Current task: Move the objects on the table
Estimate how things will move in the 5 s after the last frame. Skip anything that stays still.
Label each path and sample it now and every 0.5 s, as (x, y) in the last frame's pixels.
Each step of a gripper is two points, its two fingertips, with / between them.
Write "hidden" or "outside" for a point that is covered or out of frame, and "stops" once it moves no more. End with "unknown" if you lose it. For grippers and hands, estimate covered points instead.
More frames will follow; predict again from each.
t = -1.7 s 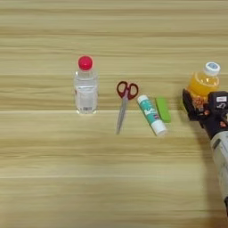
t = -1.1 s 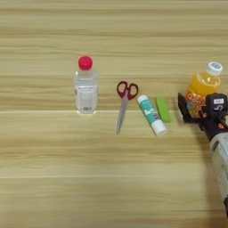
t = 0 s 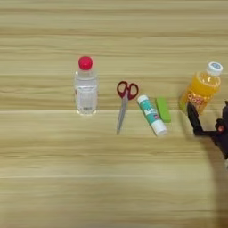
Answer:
teal and white glue stick: (152, 115) (152, 115) (152, 115) (152, 115) (152, 115) (152, 115) (152, 115) (151, 115) (150, 115) (150, 116) (157, 114)
black robot gripper: (188, 102)/(226, 101) (178, 115)/(215, 112) (167, 128)/(203, 123) (154, 139)/(188, 131) (140, 140)/(172, 131) (136, 133)/(166, 124) (138, 129)/(165, 120) (142, 127)/(162, 121) (146, 127)/(161, 122) (147, 127)/(161, 123) (154, 125)/(168, 122)

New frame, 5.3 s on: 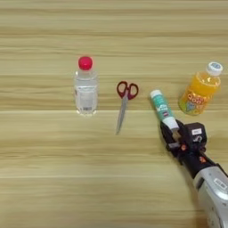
teal and white glue stick: (165, 111) (177, 103) (180, 109) (179, 112) (176, 112) stops
black robot gripper: (161, 122)/(176, 119) (173, 114)/(188, 113) (176, 119)/(191, 118) (175, 121)/(193, 120) (171, 121)/(195, 119) (165, 111)/(201, 107) (134, 110)/(168, 100) (103, 109)/(134, 95) (91, 106)/(121, 91) (80, 103)/(108, 87) (72, 98)/(99, 83)

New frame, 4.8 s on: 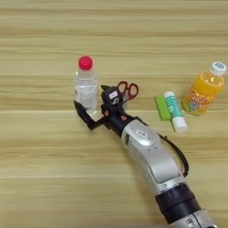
clear water bottle with red cap: (86, 87) (86, 87) (86, 87) (88, 85) (94, 82) (108, 56) (162, 23) hidden hidden hidden (226, 109)
black robot gripper: (74, 100)/(101, 85) (70, 95)/(96, 80) (70, 92)/(93, 79) (74, 89)/(94, 78) (81, 84)/(101, 75) (93, 59)/(116, 53) (144, 22)/(175, 17) outside outside outside (226, 95)/(226, 95)

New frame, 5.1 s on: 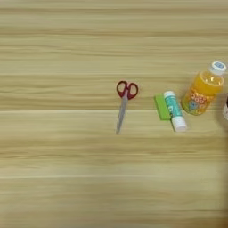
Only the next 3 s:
black robot gripper: (226, 95)/(226, 95) (226, 93)/(226, 93) outside outside outside outside (216, 102)/(226, 102)

